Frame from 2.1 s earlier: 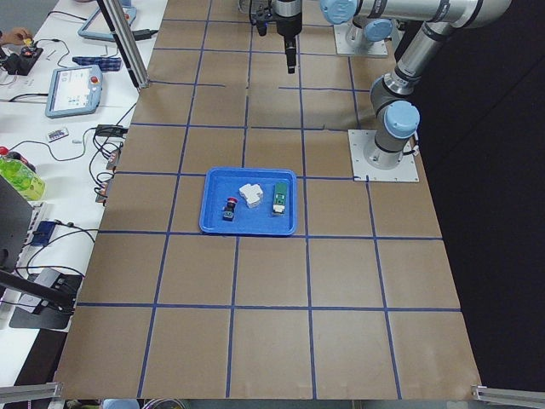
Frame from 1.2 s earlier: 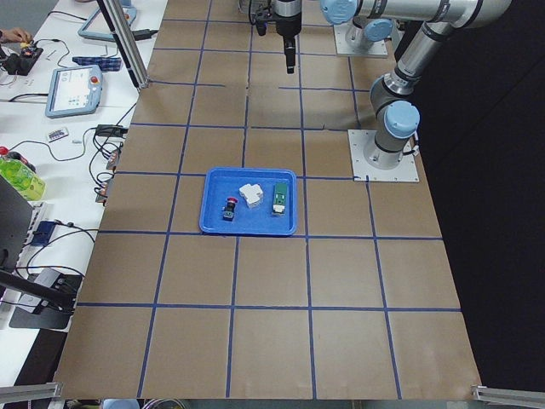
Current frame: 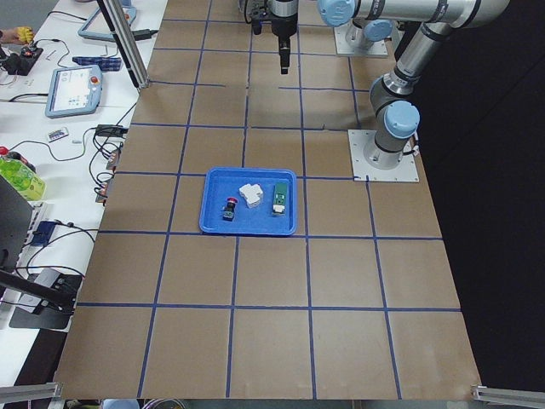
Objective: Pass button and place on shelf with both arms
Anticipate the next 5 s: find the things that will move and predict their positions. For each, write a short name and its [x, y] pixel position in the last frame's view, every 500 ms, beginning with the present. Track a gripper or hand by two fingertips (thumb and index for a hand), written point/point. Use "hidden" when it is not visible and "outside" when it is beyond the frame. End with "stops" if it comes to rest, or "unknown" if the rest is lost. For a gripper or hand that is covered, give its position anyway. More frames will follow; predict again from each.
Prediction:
human hand: [20, 39]/[25, 32] [22, 40]/[27, 32] [24, 41]/[29, 33] [24, 41]/[29, 33] [22, 40]/[27, 33] [21, 40]/[26, 33] [21, 41]/[26, 33] [20, 43]/[25, 36] [18, 45]/[25, 39] stops
robot's left gripper: [284, 75]/[283, 58] [283, 81]/[277, 64] [278, 111]/[258, 96] [268, 150]/[243, 140] [257, 181]/[232, 174] [247, 197]/[222, 193] [239, 207]/[215, 204] [240, 211]/[216, 209] [241, 213]/[218, 211] [243, 217]/[219, 214] [244, 218]/[221, 215]

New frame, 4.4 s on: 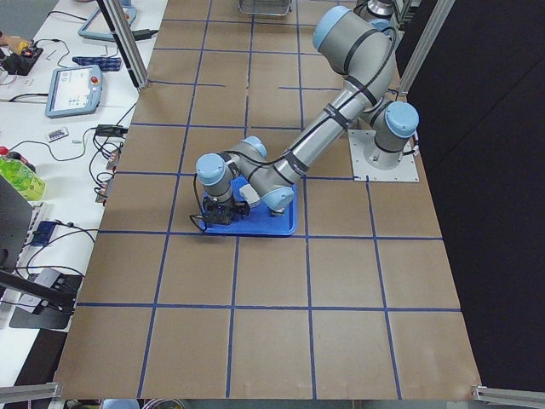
red-capped black push button: hidden hidden hidden hidden [226, 159] [233, 110] [247, 72] [261, 43] hidden hidden hidden
robot's left gripper: [242, 217]/[219, 214] [244, 218]/[221, 215] [236, 217]/[226, 216] [233, 212]/[223, 210] [231, 173]/[220, 171] [237, 112]/[226, 111] [255, 66]/[245, 66] [267, 47]/[257, 47] [272, 31]/[263, 31] [275, 24]/[265, 25] [275, 23]/[266, 24]
robot's right gripper: outside outside outside outside outside outside outside outside outside/[260, 0] outside/[266, 12] [266, 4]/[270, 16]

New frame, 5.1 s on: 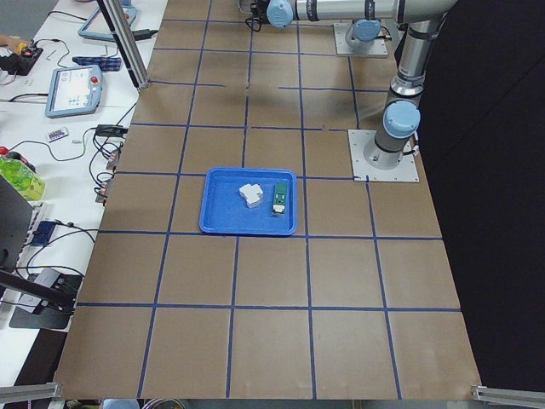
robot's left gripper: [275, 23]/[266, 24] [275, 22]/[266, 23] [275, 21]/[266, 21] [275, 20]/[266, 20] [275, 20]/[265, 20] [277, 18]/[259, 18] [260, 49]/[243, 45] [262, 77]/[246, 65] [273, 81]/[260, 66] [273, 84]/[267, 67] [273, 76]/[274, 60]
robot's right gripper: [267, 5]/[271, 16] [270, 7]/[273, 16] [270, 6]/[273, 15] [272, 8]/[274, 14] [272, 8]/[273, 13] [272, 7]/[273, 11] outside outside outside outside outside

